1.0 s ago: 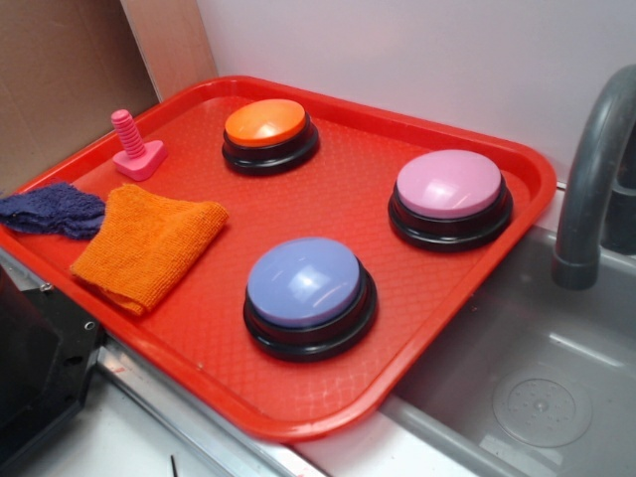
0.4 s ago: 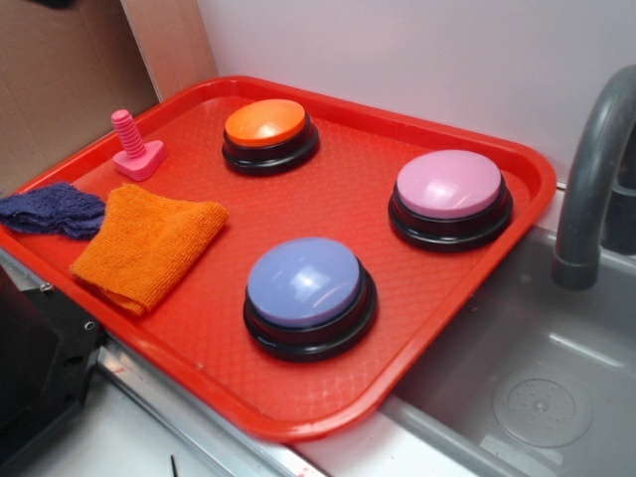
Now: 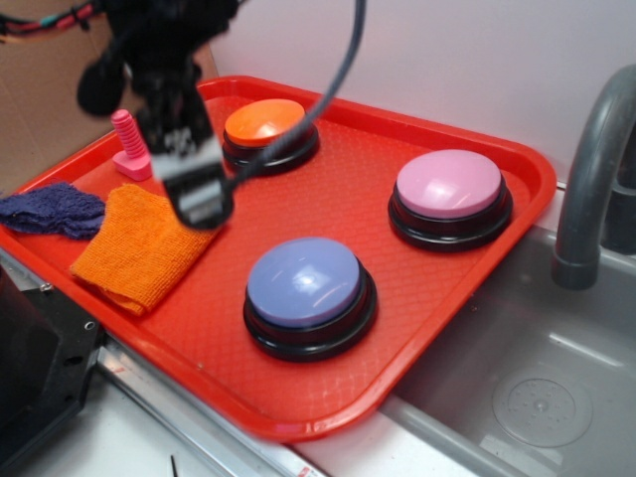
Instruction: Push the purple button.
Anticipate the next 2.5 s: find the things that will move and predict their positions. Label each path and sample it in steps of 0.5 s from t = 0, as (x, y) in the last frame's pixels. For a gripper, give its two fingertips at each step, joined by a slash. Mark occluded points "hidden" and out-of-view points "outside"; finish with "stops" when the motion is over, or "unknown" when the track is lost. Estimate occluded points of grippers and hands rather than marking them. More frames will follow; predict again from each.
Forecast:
robot's right gripper: (199, 128)/(222, 190) (251, 236)/(258, 304) (301, 265)/(311, 328) (318, 258)/(330, 321) (285, 208)/(289, 272) (271, 181)/(279, 244)

